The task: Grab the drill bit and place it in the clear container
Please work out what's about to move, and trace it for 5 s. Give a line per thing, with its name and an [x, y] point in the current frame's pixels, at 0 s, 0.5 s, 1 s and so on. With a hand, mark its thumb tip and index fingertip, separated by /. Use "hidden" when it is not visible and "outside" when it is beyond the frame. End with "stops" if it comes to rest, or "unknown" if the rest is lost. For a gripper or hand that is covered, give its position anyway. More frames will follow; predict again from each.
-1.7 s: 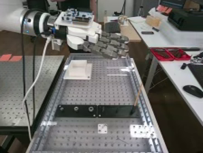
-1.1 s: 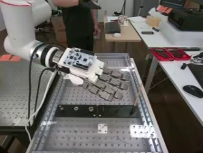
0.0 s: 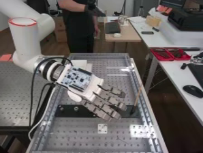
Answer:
five-fingered robot hand: [107, 95]/[125, 96] [110, 100]/[124, 100] [113, 104]/[124, 103] [115, 106]/[124, 105] [117, 107]/[125, 107] [117, 108]/[124, 108] [118, 109]/[124, 109] stops
human hand in black glove on the left: [100, 14]/[106, 16] [101, 16]/[106, 17] [102, 18]/[107, 19] [103, 20]/[108, 21] [104, 20]/[108, 22] stops

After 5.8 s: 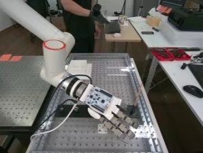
five-fingered robot hand: [119, 108]/[124, 109] [120, 108]/[125, 109] [120, 108]/[125, 109] [121, 105]/[126, 105] [122, 99]/[127, 99] [122, 87]/[127, 86] [119, 63]/[125, 62] [119, 53]/[124, 51] [119, 46]/[125, 44] [121, 49]/[127, 48] [121, 51]/[126, 50]
human hand in black glove on the left: [105, 22]/[109, 23] [105, 21]/[110, 23] [105, 21]/[110, 22] [105, 18]/[110, 20] [105, 14]/[110, 15] [105, 11]/[111, 12] outside outside [103, 2]/[108, 2] [104, 4]/[109, 4] [103, 5]/[108, 6]

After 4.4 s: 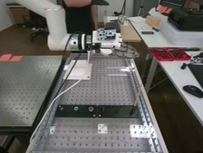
five-fingered robot hand: [121, 49]/[127, 48] [121, 51]/[127, 50] [121, 51]/[126, 50] [121, 59]/[126, 59] [120, 64]/[127, 64] [120, 64]/[130, 65] [119, 55]/[131, 56] [118, 46]/[131, 47] [113, 33]/[128, 31] [105, 29]/[122, 27] [101, 27]/[119, 25]
human hand in black glove on the left: [104, 4]/[109, 4] [103, 5]/[108, 5] [103, 6]/[108, 6] [103, 10]/[108, 11] [104, 11]/[109, 12] [104, 10]/[109, 11] outside outside outside outside outside
bare human hand on the right: outside outside outside [101, 29]/[99, 34] [104, 14]/[102, 20] [106, 15]/[103, 23] [106, 13]/[104, 20] [106, 11]/[104, 17] [104, 3]/[103, 11] [104, 10]/[104, 19] [102, 15]/[101, 21]

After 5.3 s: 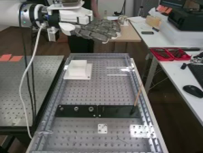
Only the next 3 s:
bare human hand on the right: [100, 17]/[98, 21] outside outside outside outside outside [103, 6]/[104, 15]

